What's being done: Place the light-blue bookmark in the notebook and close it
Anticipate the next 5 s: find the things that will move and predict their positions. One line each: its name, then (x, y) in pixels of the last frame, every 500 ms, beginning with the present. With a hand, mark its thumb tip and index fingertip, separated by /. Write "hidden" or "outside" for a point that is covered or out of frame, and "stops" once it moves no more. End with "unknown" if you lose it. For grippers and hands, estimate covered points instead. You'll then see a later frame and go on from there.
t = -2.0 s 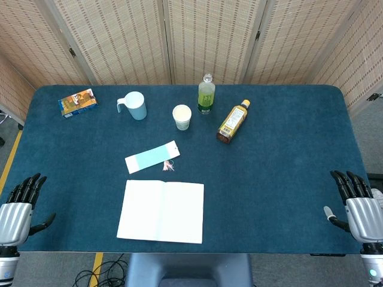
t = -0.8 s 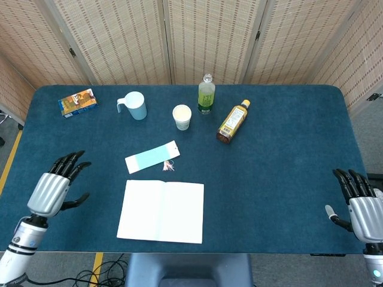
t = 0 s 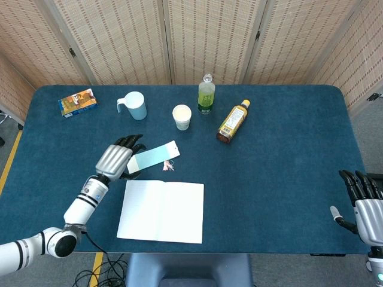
light-blue bookmark with pink tassel: (153, 157) (153, 157) (153, 157) (153, 157) (153, 157) (153, 157) (154, 158) (157, 158) (163, 158) (184, 184) (194, 244)
left robot hand: (140, 173)/(145, 147) (142, 172)/(150, 146) (141, 175)/(147, 147) (142, 176)/(147, 147) (142, 175)/(147, 147) (143, 175)/(147, 148) (144, 174)/(149, 147) (146, 173)/(151, 146) (150, 172)/(159, 145) (168, 188)/(181, 167) (177, 234)/(196, 222)
right robot hand: (332, 207)/(339, 171) (335, 208)/(344, 172) (336, 208)/(343, 172) (336, 207)/(344, 171) (339, 207)/(347, 171) (341, 208)/(349, 173) (342, 209)/(351, 173) (340, 208)/(349, 172) (338, 206)/(346, 171) stops

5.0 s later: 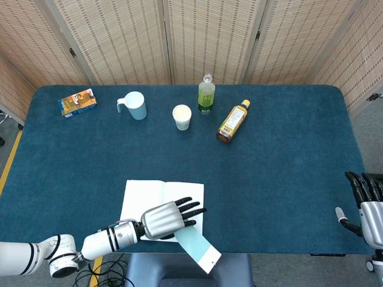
light-blue bookmark with pink tassel: (194, 244) (188, 240) (186, 219) (185, 211) (185, 211) (185, 211) (185, 211) (185, 211) (185, 211) (182, 212) (174, 215)
left robot hand: (177, 234)/(196, 222) (175, 231)/(192, 222) (172, 212)/(189, 203) (166, 206)/(183, 193) (162, 211)/(176, 196) (183, 215)/(196, 203) (196, 215)/(205, 203) (198, 214)/(205, 202) (197, 216)/(203, 205) (195, 219)/(201, 208) (185, 224)/(191, 213)
right robot hand: (337, 208)/(345, 172) (339, 209)/(347, 174) (340, 210)/(348, 174) (340, 210)/(349, 174) (338, 210)/(346, 174) (338, 210)/(347, 174) (341, 211)/(350, 175) (343, 211)/(352, 176) (343, 212)/(353, 177) stops

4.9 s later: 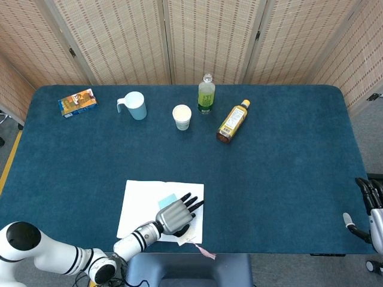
left robot hand: (189, 225)/(195, 215) (170, 216)/(176, 205) (158, 211)/(163, 199) (158, 206)/(163, 195) (161, 203)/(166, 191) (148, 202)/(152, 191) (164, 204)/(169, 193) (175, 222)/(183, 209) (187, 235)/(196, 223) (189, 241)/(198, 229) (189, 245)/(198, 233)

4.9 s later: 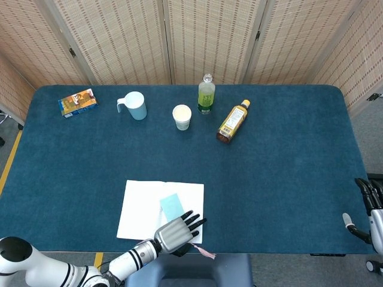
left robot hand: (190, 245)/(199, 232) (184, 247)/(193, 235) (177, 249)/(185, 237) (171, 253)/(179, 241) (166, 253)/(175, 242) (163, 253)/(172, 241) (161, 239)/(170, 227) (167, 211)/(175, 200) (177, 189)/(182, 179) (180, 183)/(184, 175) (179, 185)/(182, 178)

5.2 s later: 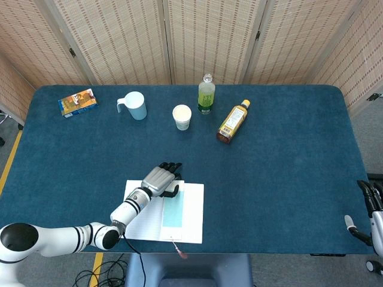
light-blue bookmark with pink tassel: (174, 210) (173, 212) (173, 212) (173, 212) (173, 212) (173, 212) (173, 212) (173, 212) (178, 208) (184, 205) (185, 204)
notebook with white lined pages: (162, 212) (162, 212) (162, 212) (162, 212) (162, 212) (162, 212) (162, 212) (162, 212) (167, 207) (175, 201) (191, 202)
left robot hand: (178, 185)/(181, 178) (177, 187)/(180, 179) (159, 187)/(169, 172) (129, 204)/(142, 183) (114, 224)/(132, 200) (115, 235)/(135, 214) (116, 236)/(137, 214) (127, 239)/(149, 215) (135, 232)/(147, 217) (148, 225)/(157, 213) (174, 226)/(186, 215)
right robot hand: (347, 216)/(357, 181) (347, 216)/(358, 181) (346, 215)/(357, 179) (341, 212)/(350, 176) (335, 213)/(343, 177) (333, 214)/(340, 178) (334, 214)/(342, 178) (337, 216)/(345, 180) (339, 216)/(348, 179) (342, 216)/(352, 180) (348, 216)/(360, 181)

